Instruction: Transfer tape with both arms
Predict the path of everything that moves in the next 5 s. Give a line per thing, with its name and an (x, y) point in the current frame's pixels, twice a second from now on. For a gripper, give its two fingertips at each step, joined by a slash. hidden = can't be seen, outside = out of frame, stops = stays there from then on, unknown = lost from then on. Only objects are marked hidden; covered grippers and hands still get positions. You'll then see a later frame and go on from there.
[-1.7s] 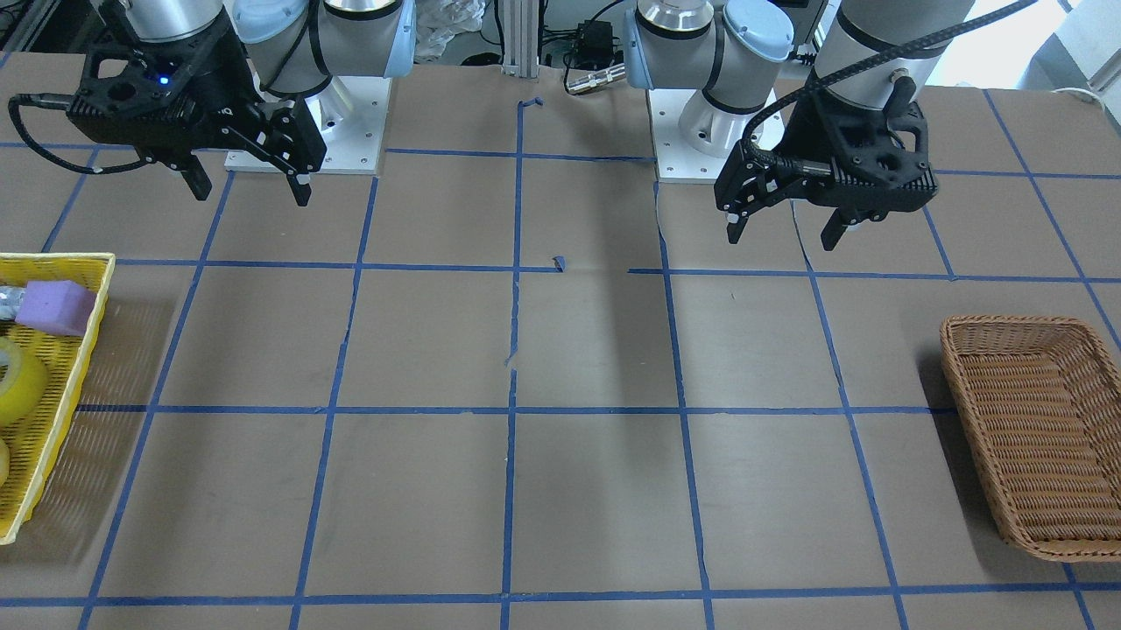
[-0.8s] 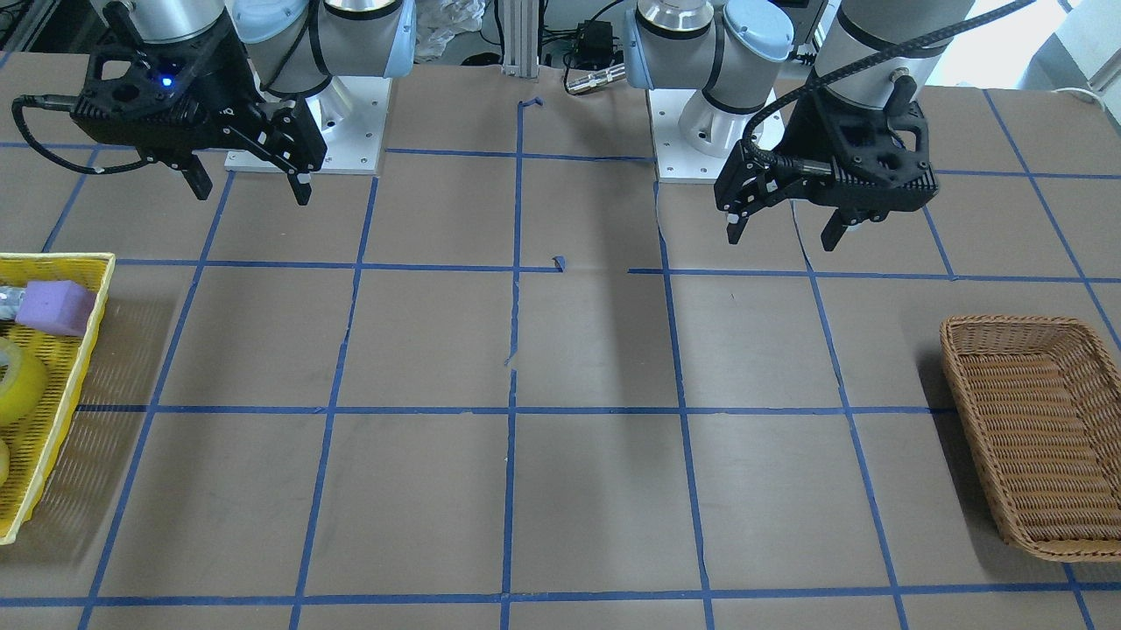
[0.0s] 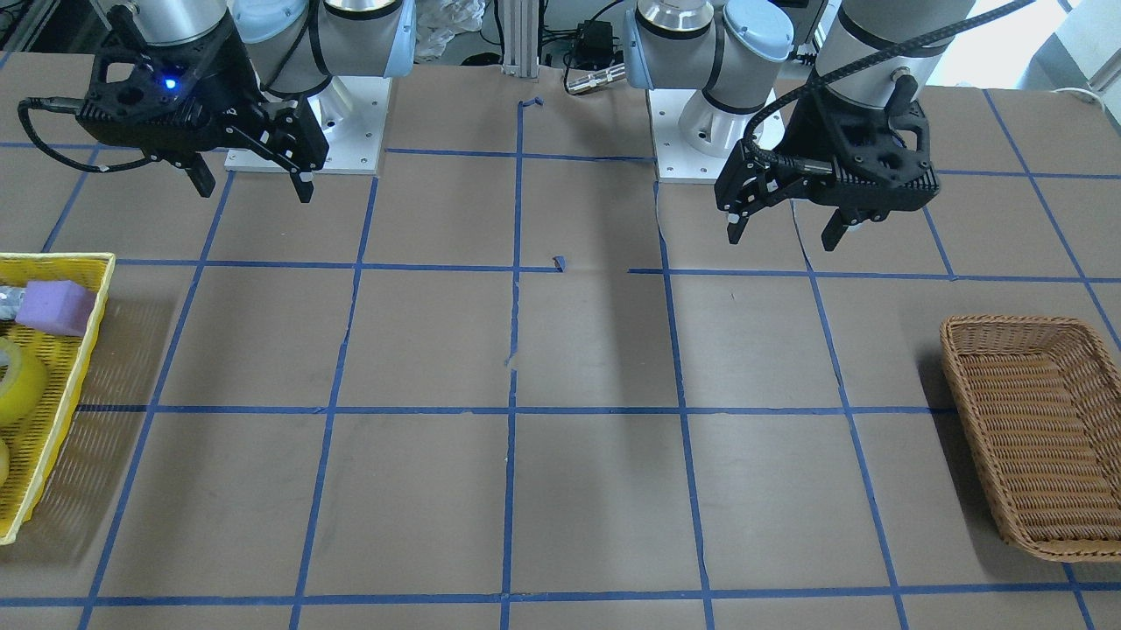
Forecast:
yellow tape roll: (5, 380) (5, 380) (5, 380) (5, 380) (5, 380) (5, 380) (6, 378) (13, 364) (20, 350) (39, 340) (199, 367)
robot's right gripper: (305, 198)/(214, 192) (305, 197)/(215, 191) (300, 202)/(210, 195) (160, 261)/(81, 235) outside (1, 387)/outside (28, 402)/outside (26, 396)/outside outside (46, 367)/(32, 357) (299, 383)/(286, 373)

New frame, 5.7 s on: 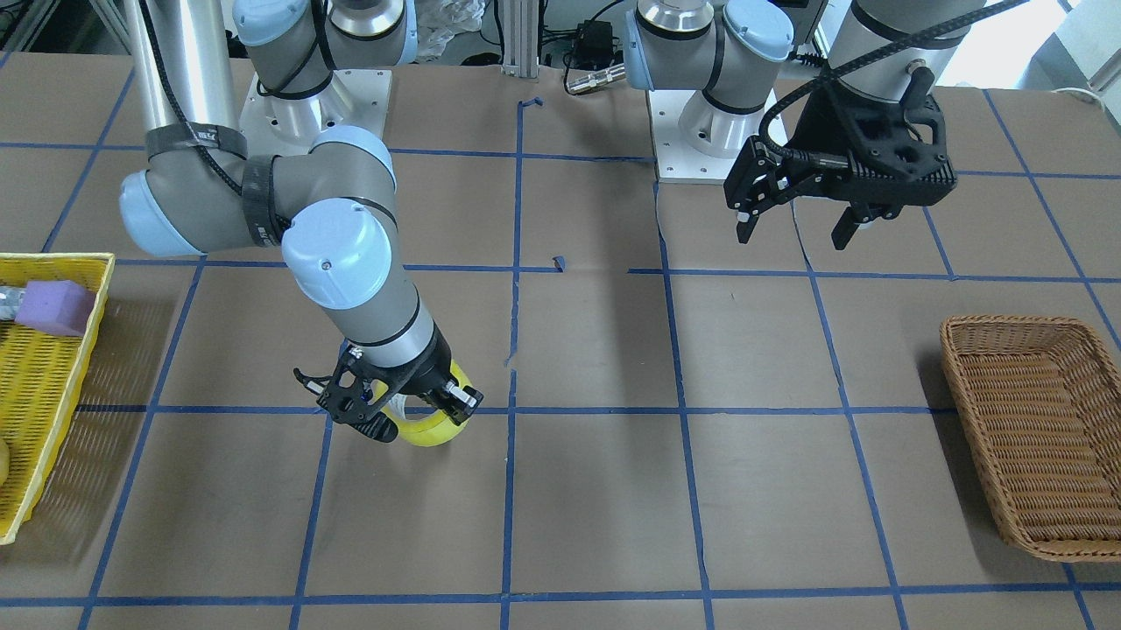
yellow tape roll: (426, 406) (474, 393) (520, 380) (521, 380) (521, 380) (522, 380) (522, 380) (522, 380) (530, 383) (569, 401) (748, 397)
robot's left gripper: (832, 242)/(746, 238) (834, 242)/(748, 238) (835, 242)/(748, 237) (832, 243)/(745, 238) (812, 260)/(729, 255) (707, 333)/(636, 323) (613, 369)/(549, 359) (590, 388)/(530, 379) (561, 390)/(534, 387) (602, 405)/(586, 404) (811, 415)/(793, 413)
robot's right gripper: (460, 417)/(448, 410) (512, 404)/(499, 398) (546, 387)/(532, 381) (542, 396)/(491, 374) (368, 383)/(298, 357) (283, 290)/(203, 269) (319, 244)/(242, 231) (302, 233)/(220, 220) (305, 221)/(222, 209) (322, 210)/(238, 201) (324, 203)/(240, 195)

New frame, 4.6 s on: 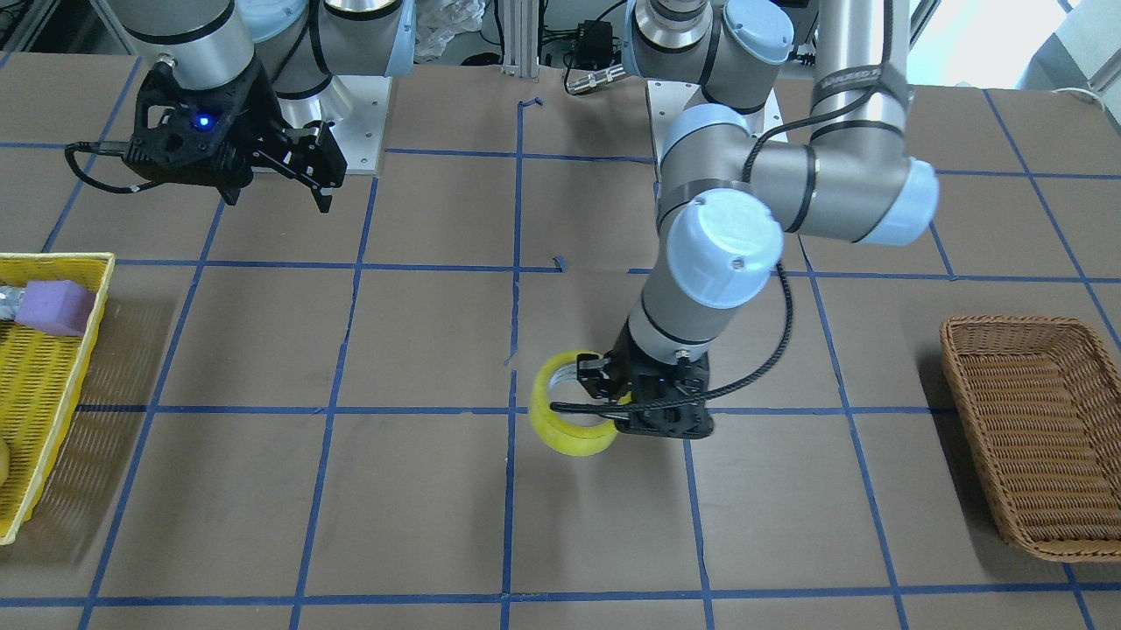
yellow tape roll: (576, 404) (791, 395) (1005, 385) (1059, 403) (1055, 422) (1044, 439) stops
robot's left gripper: (627, 406)/(610, 405) (871, 415)/(853, 412) (1091, 395)/(1073, 390) outside/(1105, 409) (1099, 439)/(1081, 434) outside/(1088, 408) (1072, 333)/(980, 322) (817, 257)/(732, 261) (780, 225)/(699, 227) (781, 213)/(699, 214) (784, 210)/(701, 212)

